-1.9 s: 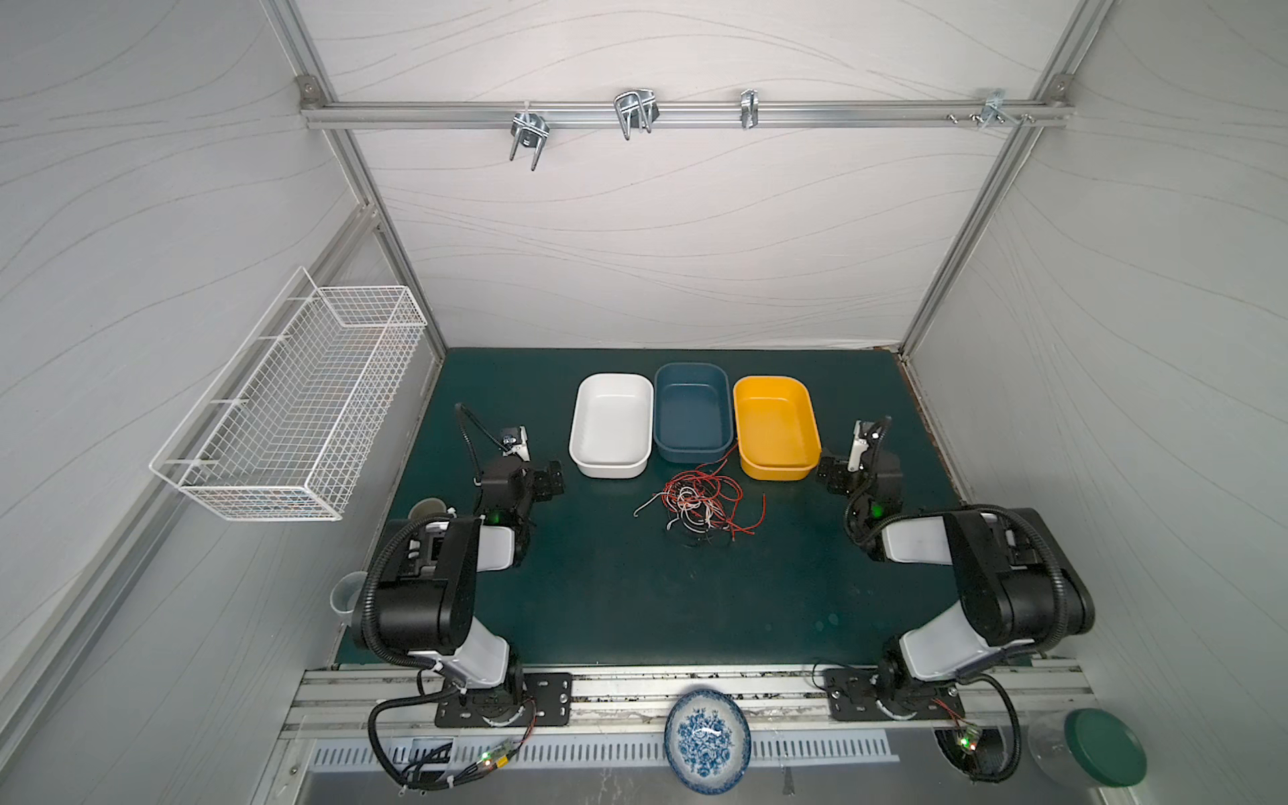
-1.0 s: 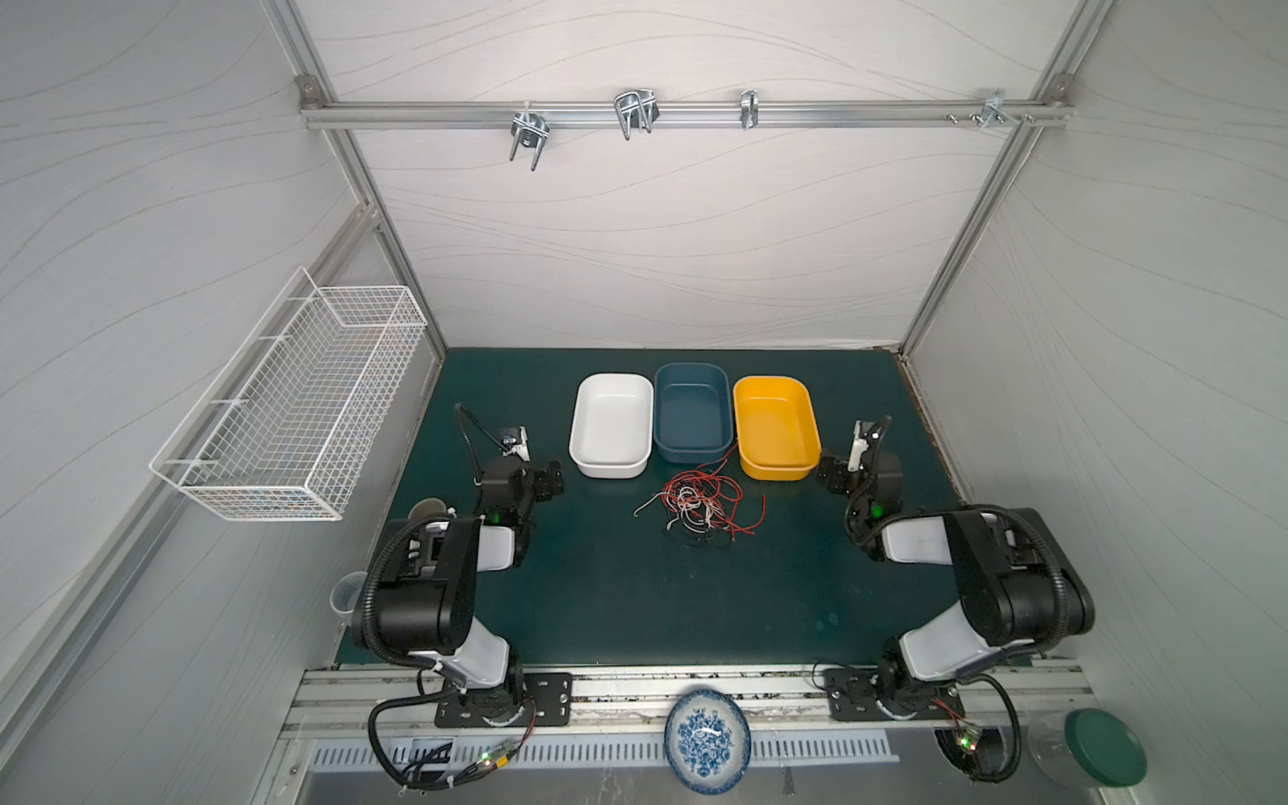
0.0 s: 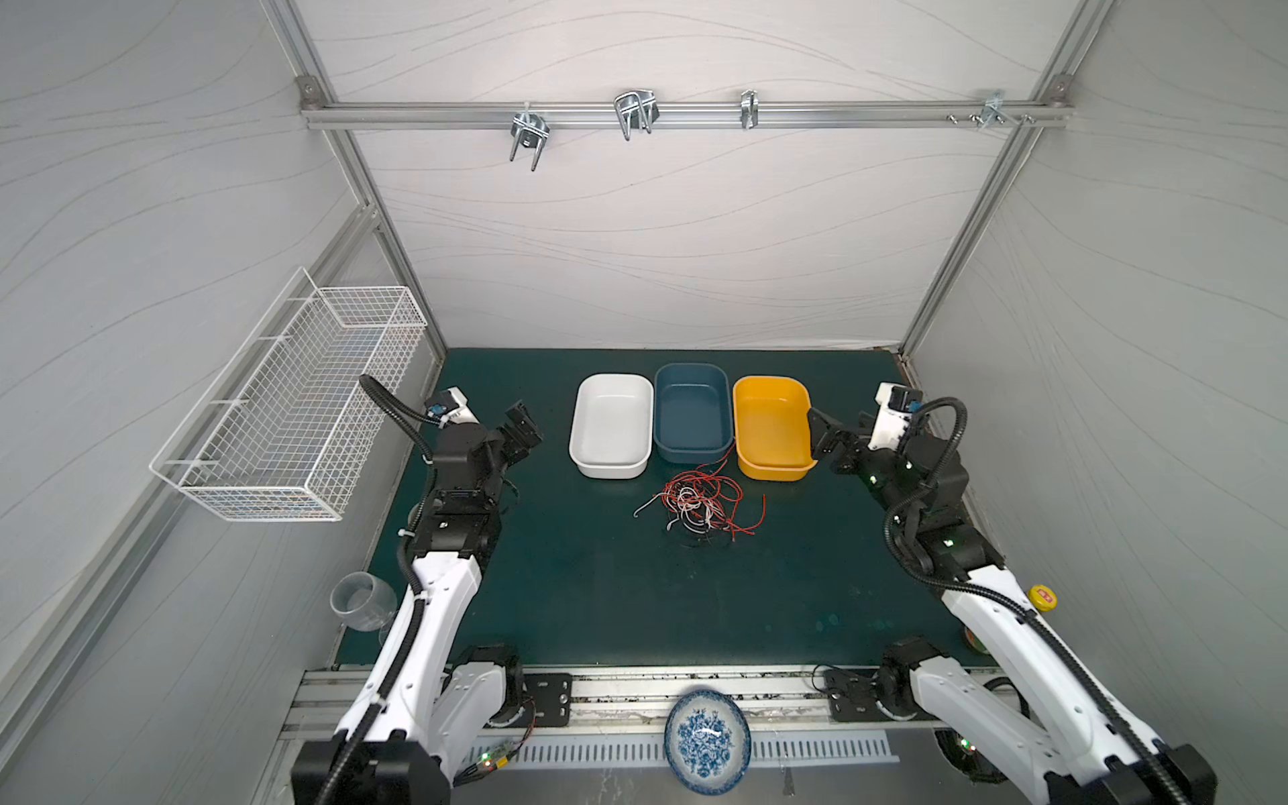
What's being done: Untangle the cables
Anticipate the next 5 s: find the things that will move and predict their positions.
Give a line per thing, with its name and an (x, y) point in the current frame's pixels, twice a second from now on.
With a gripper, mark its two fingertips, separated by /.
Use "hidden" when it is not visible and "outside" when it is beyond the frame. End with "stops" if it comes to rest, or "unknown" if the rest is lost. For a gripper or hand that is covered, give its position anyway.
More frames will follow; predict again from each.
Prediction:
red cable: (696, 495) (696, 495) (696, 495) (696, 495) (696, 495) (692, 496) (676, 506) stops
white cable: (684, 509) (684, 509) (684, 509) (684, 509) (684, 509) (680, 510) (664, 519) (662, 527) (664, 527) stops
black cable: (698, 527) (698, 527) (698, 527) (698, 527) (698, 528) (694, 532) (678, 553) stops
left gripper: (521, 405)/(539, 437) (555, 452)/(567, 485) (577, 481)/(584, 516) (584, 492)/(588, 530) (588, 495)/(592, 532) (593, 496)/(595, 534) (607, 500)/(607, 540) (644, 510)/(644, 543) (659, 519)/(655, 543) (659, 525)/(657, 539) (657, 517)/(657, 525)
right gripper: (811, 411)/(813, 455) (754, 471)/(756, 509) (717, 506)/(720, 539) (702, 511)/(708, 541) (698, 515)/(706, 537) (698, 523)/(702, 530) (692, 520)/(696, 526) (690, 523)/(694, 530) (690, 525)/(694, 531) (692, 525)/(696, 531) (706, 526)/(709, 533)

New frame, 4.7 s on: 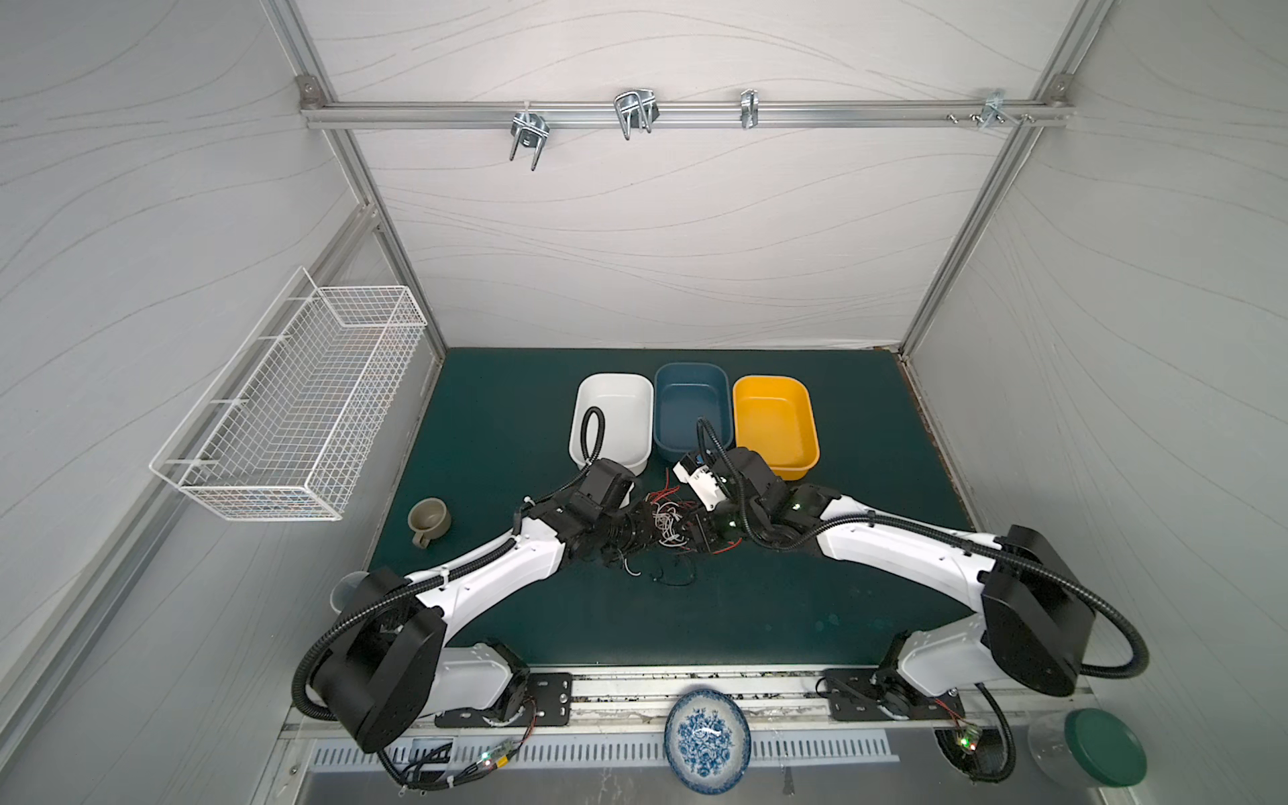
black cable: (680, 527) (688, 507) (694, 497) (696, 485) (700, 483) (696, 481) (700, 487) (722, 457) (745, 427) (696, 417) (632, 388)
left gripper: (656, 527)/(656, 535) (658, 507)/(658, 515) (660, 489)/(660, 497) (674, 464)/(674, 472) (680, 461)/(680, 469) (678, 463)/(678, 471) (664, 459)/(664, 467) (628, 481)/(628, 505) (592, 503)/(592, 543) (576, 503)/(578, 541) (560, 501)/(561, 537)
right gripper: (692, 525)/(696, 531) (718, 527)/(721, 535) (728, 529)/(731, 537) (708, 528)/(712, 546) (698, 525)/(702, 543) (694, 511)/(696, 519) (717, 505)/(718, 513) (737, 471)/(738, 479) (757, 437)/(757, 445) (724, 421)/(724, 429) (674, 386)/(676, 394)

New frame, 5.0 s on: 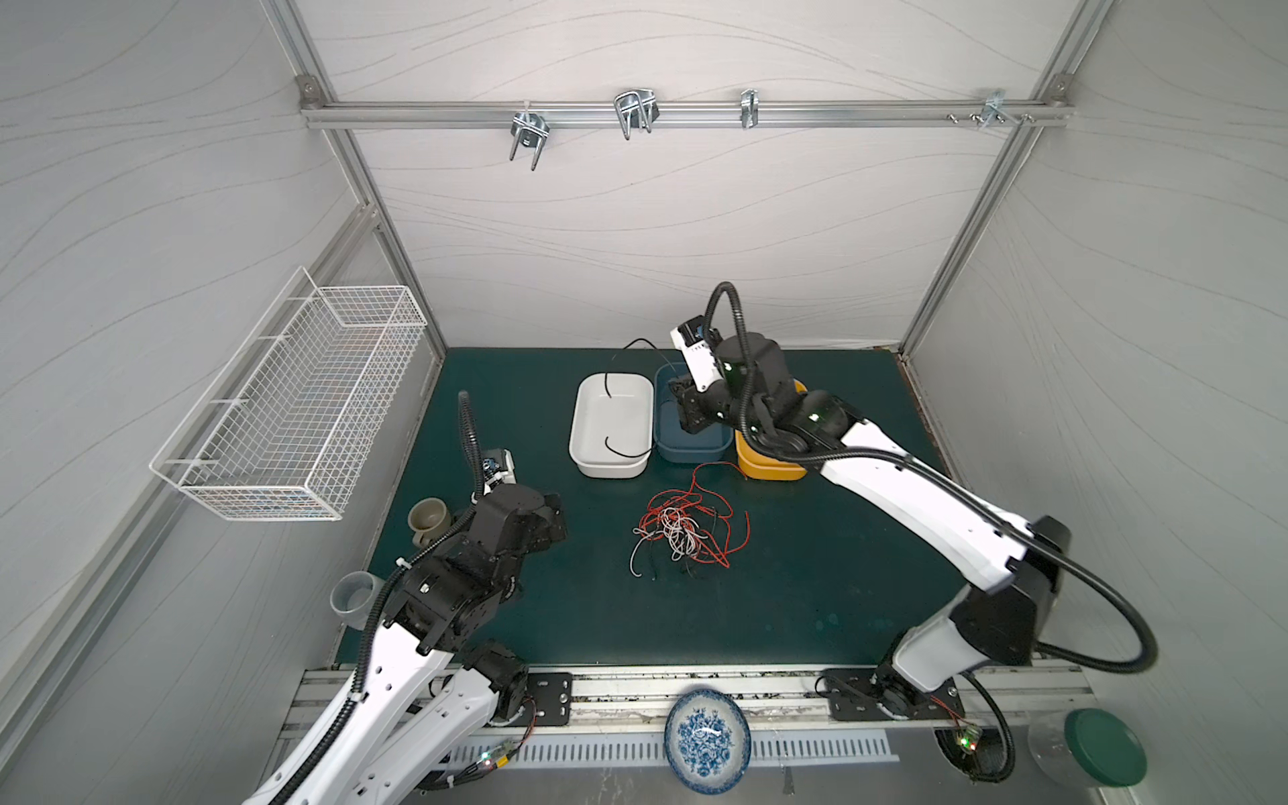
black cable: (632, 388) (605, 413) (604, 417) (604, 421) (605, 424) stops
right gripper: (674, 386)/(676, 394) (632, 404)/(634, 412) (622, 418)/(624, 427) (621, 425)/(625, 438) (624, 433)/(632, 450) (635, 443)/(647, 465) (646, 453)/(662, 479) (678, 495)/(686, 523) (682, 491)/(696, 519) (687, 492)/(698, 515) (693, 495)/(698, 506)

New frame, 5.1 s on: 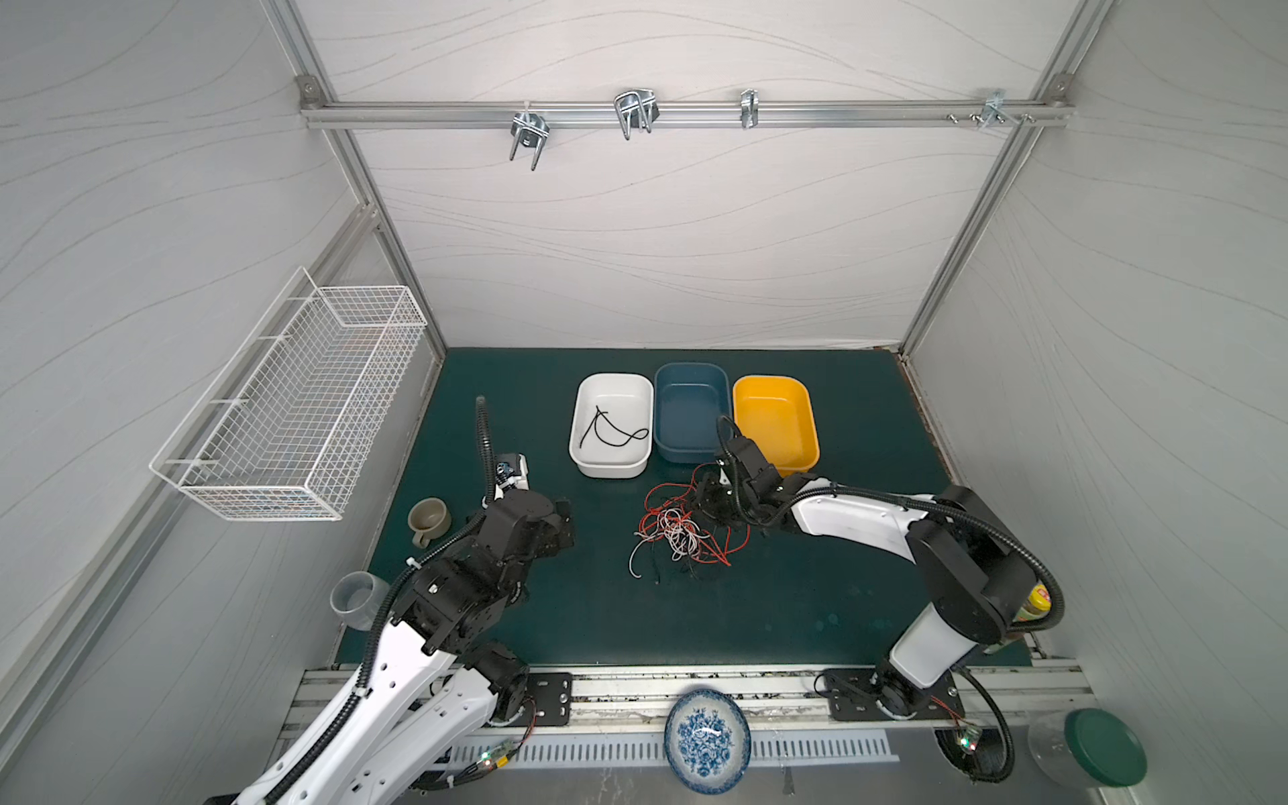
red cable: (674, 515) (672, 509) (660, 493) (669, 466) (671, 458) (675, 468) (677, 476) stops
white cable: (674, 537) (678, 537) (668, 539) (660, 531) (657, 543) (661, 556) stops
left gripper: (570, 505)/(571, 541) (570, 505)/(571, 541) (570, 505)/(571, 541) (570, 505)/(573, 543) (596, 506)/(599, 547) (632, 504)/(638, 540) (645, 501)/(651, 533) (646, 501)/(651, 532) (642, 501)/(646, 531) (646, 505)/(650, 531) (652, 521)/(654, 539)
right gripper: (694, 495)/(698, 503) (690, 485)/(692, 493) (672, 481)/(674, 489) (678, 445)/(678, 453) (684, 432)/(684, 440) (692, 441)/(692, 448) (693, 451)/(693, 457) (686, 458)/(686, 464) stops

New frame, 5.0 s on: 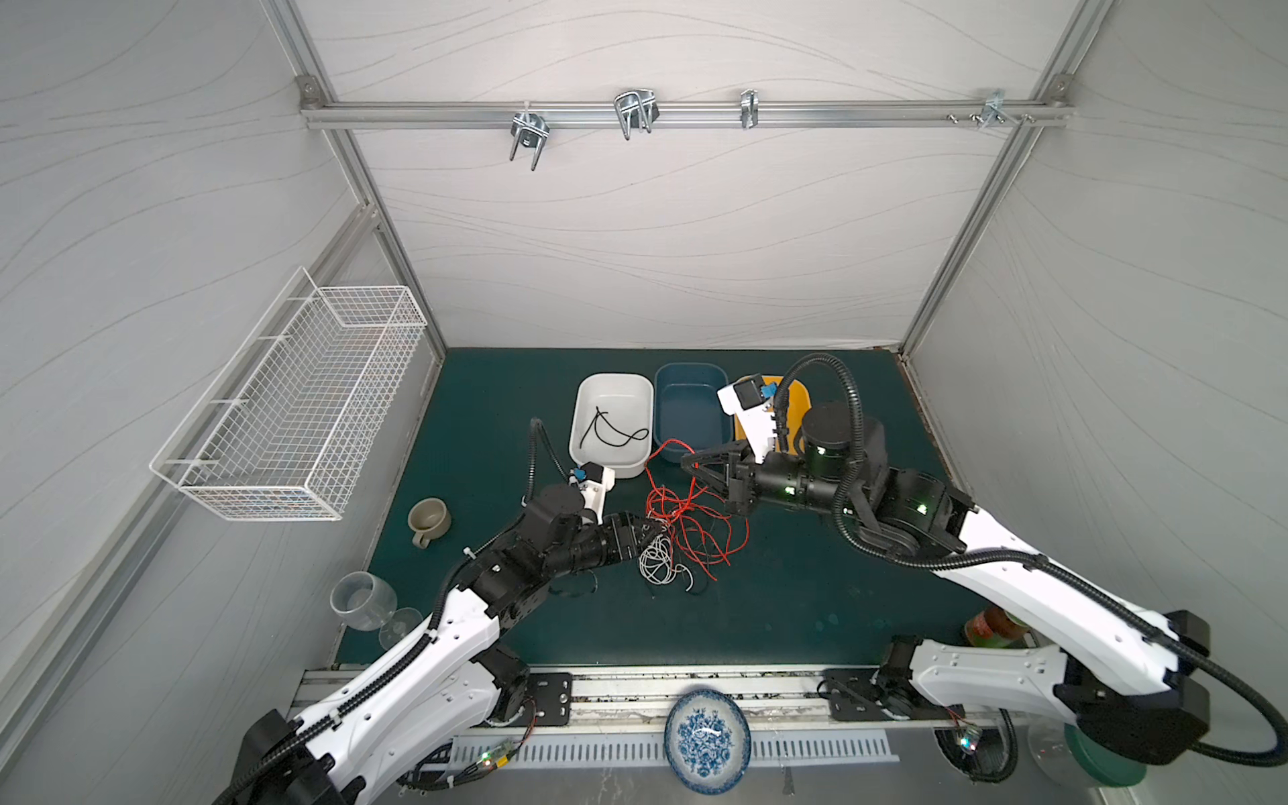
red cable: (674, 485) (670, 489) (667, 492) (664, 498) (675, 492) (727, 474) (800, 473) (827, 472) (819, 459) (805, 433) (787, 412)
left gripper: (652, 521)/(654, 539) (652, 525)/(652, 537) (647, 528)/(647, 537) (641, 528)/(641, 536) (637, 530)/(637, 538) (634, 531)/(634, 539) (624, 531)/(624, 539) (631, 507)/(631, 515) (641, 486)/(641, 494) stops
right gripper: (682, 461)/(682, 467) (676, 465)/(676, 471) (673, 468)/(673, 474) (673, 474)/(673, 480) (705, 466)/(705, 472) (773, 448)/(772, 455) (827, 451)/(826, 459) (852, 453)/(850, 461) (847, 438)/(846, 446) (832, 410)/(832, 418) (805, 385)/(805, 393)

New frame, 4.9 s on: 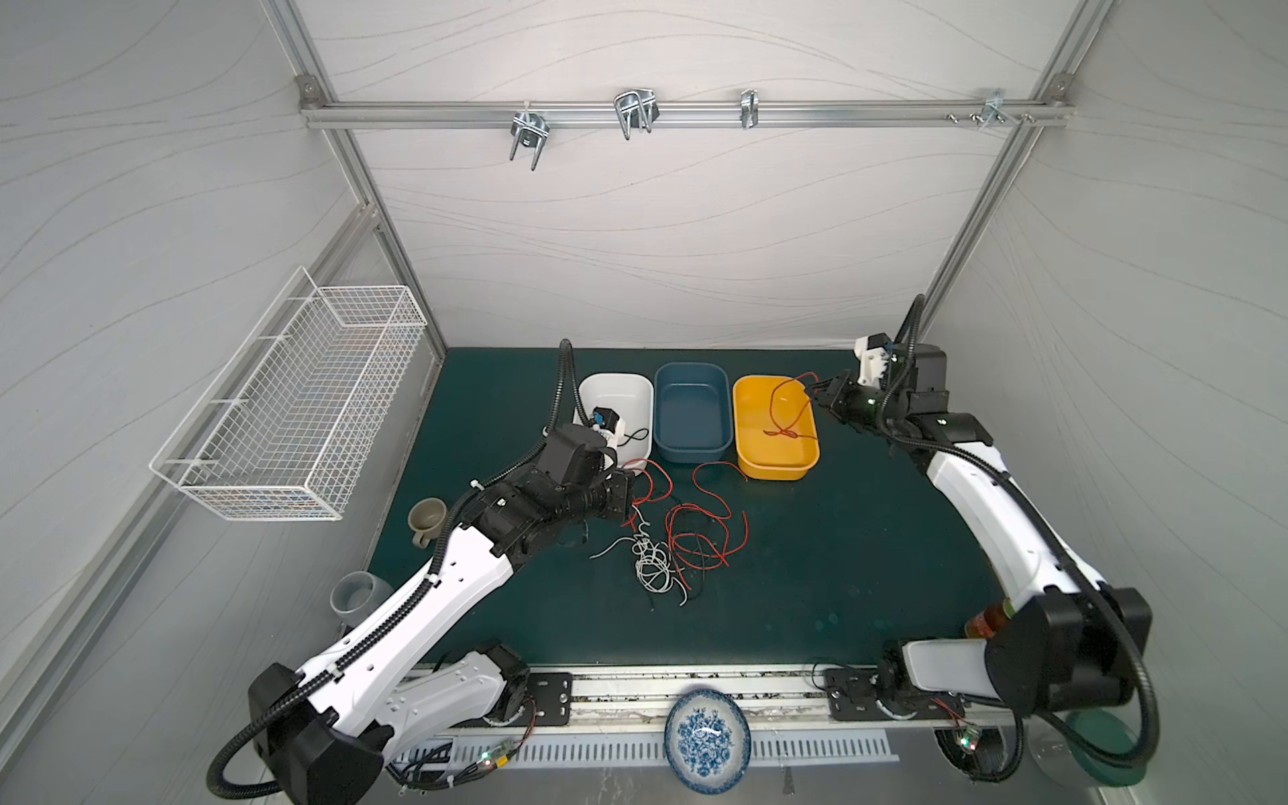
red cable: (789, 411) (781, 419) (766, 427) stops
left gripper: (634, 491)/(634, 499) (634, 491)/(634, 499) (634, 491)/(634, 499) (634, 491)/(634, 499) (635, 491)/(635, 499) (640, 495)/(640, 503) (646, 502)/(646, 510) (649, 506)/(649, 515) (650, 507)/(650, 515) (650, 508)/(650, 516) (654, 499)/(648, 529)
right gripper: (809, 382)/(809, 390) (789, 394)/(789, 402) (767, 403)/(769, 411) (763, 407)/(766, 418) (765, 402)/(767, 418) (769, 395)/(767, 413) (725, 431)/(727, 449) (684, 479)/(690, 500) (672, 495)/(678, 512) (673, 496)/(676, 506) (710, 483)/(712, 491)

